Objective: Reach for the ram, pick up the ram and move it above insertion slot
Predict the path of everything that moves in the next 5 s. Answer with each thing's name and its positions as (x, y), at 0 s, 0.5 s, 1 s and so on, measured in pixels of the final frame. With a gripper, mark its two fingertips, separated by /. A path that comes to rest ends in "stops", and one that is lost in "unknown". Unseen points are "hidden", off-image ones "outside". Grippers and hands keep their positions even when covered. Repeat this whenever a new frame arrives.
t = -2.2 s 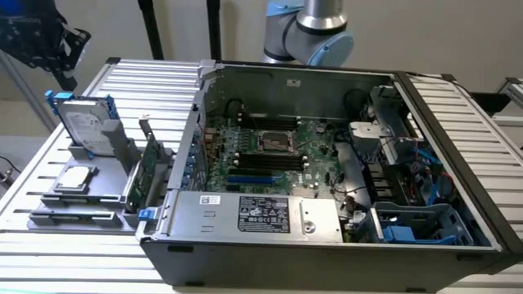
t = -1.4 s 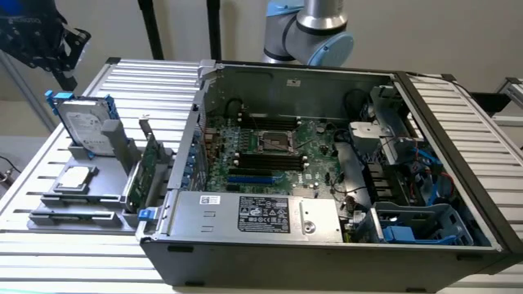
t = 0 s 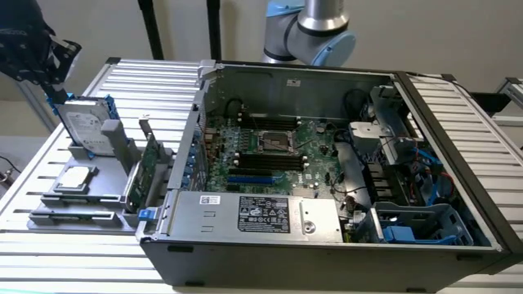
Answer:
gripper: (64, 99)/(64, 99) (57, 110)/(57, 110) (49, 123)/(49, 123) (41, 137)/(41, 137) (35, 148)/(35, 148) (35, 149)/(35, 149) stops

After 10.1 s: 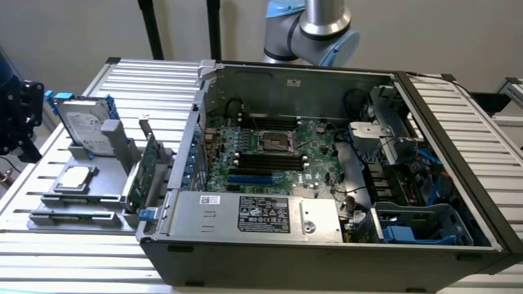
gripper: (35, 161)/(35, 161) (39, 160)/(39, 160) (42, 159)/(42, 159) (43, 160)/(42, 161) (49, 156)/(39, 169) (54, 158)/(40, 175) (56, 162)/(43, 179) (59, 166)/(47, 183) (62, 169)/(49, 186) (64, 173)/(52, 190) (67, 176)/(55, 193)

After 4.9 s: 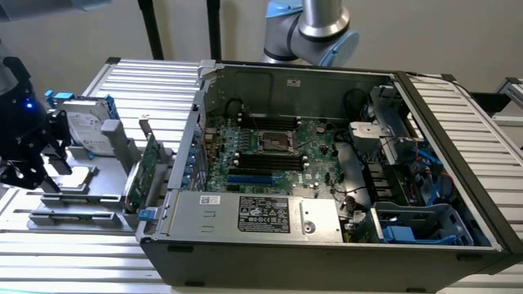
gripper: (66, 176)/(55, 193) (68, 179)/(57, 196) (70, 183)/(59, 199) (71, 187)/(61, 203) (73, 191)/(62, 208) (75, 195)/(64, 212) (76, 198)/(66, 215) (77, 202)/(67, 219) (78, 205)/(68, 222) stops

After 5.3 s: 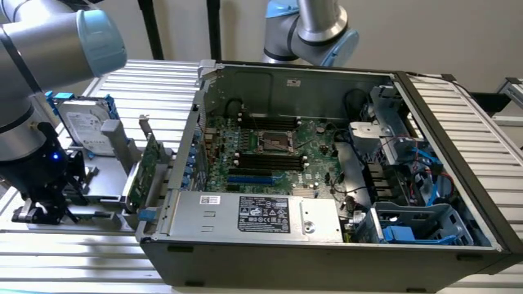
green RAM stick: (72, 217) (72, 217) (72, 217) (72, 217) (73, 216) (73, 216) (73, 216) (71, 213) (69, 209) (67, 206) (65, 202)
gripper: (81, 208)/(71, 225) (81, 209)/(72, 226) (81, 212)/(74, 225) (78, 217)/(76, 220) (78, 217)/(77, 219) (78, 217)/(77, 219) (77, 217)/(77, 218) (77, 215)/(76, 217) (76, 214)/(75, 215) (74, 211)/(74, 213) (71, 207)/(71, 208)

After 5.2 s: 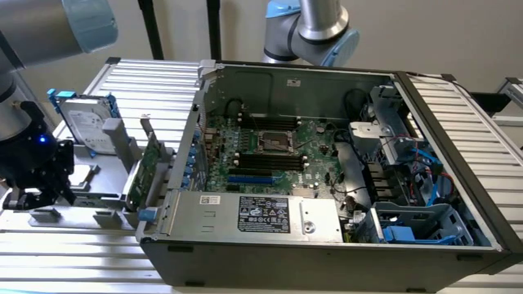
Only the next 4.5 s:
green RAM stick: (65, 201) (61, 195) (58, 190) (59, 180) (61, 170) (66, 160) (73, 149) (84, 140) (98, 133) (114, 126)
gripper: (70, 205)/(69, 206) (65, 198)/(64, 199) (62, 190)/(60, 191) (62, 181)/(61, 182) (66, 171)/(65, 172) (72, 160)/(71, 162) (79, 150)/(78, 152) (91, 141)/(91, 142) (108, 133)/(107, 135) (125, 126)/(124, 127)

